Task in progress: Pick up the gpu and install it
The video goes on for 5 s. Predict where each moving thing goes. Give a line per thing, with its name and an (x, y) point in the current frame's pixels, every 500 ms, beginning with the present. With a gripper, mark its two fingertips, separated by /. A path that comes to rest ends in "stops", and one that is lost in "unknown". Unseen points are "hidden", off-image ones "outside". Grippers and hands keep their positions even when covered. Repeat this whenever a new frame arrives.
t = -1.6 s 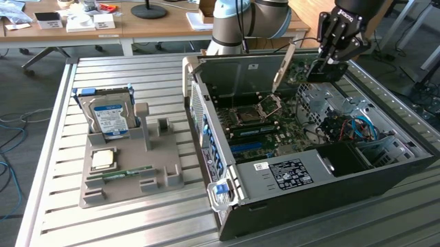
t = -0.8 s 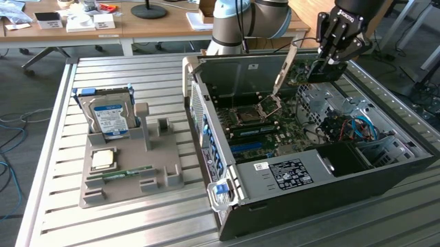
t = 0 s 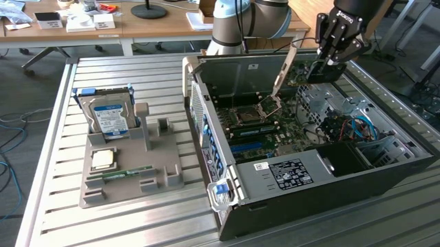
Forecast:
green graphics card with black fan: (309, 70) (306, 73) (304, 77) (301, 80) (299, 82) (298, 83) (297, 84) (295, 87) (293, 90) (291, 92) (289, 93)
gripper: (319, 65)/(324, 69) (317, 67)/(321, 72) (313, 70)/(318, 75) (311, 74)/(315, 79) (309, 77)/(313, 81) (308, 78)/(312, 83) (308, 78)/(312, 83) (306, 81)/(311, 86) (305, 84)/(309, 89) (303, 85)/(307, 90) (301, 86)/(305, 91)

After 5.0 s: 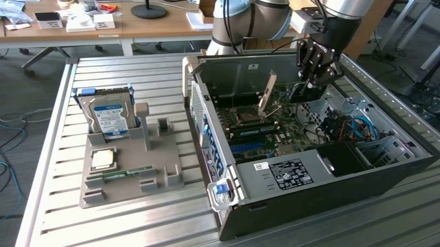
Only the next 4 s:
green graphics card with black fan: (289, 93) (287, 95) (285, 96) (284, 97) (283, 98) (283, 98) (283, 99) (281, 99) (278, 99)
gripper: (301, 86)/(305, 91) (298, 88)/(302, 93) (297, 90)/(300, 95) (296, 91)/(300, 96) (296, 92)/(299, 97) (295, 92)/(298, 97) (295, 92)/(298, 97) (294, 93)/(298, 98) (291, 93)/(295, 98)

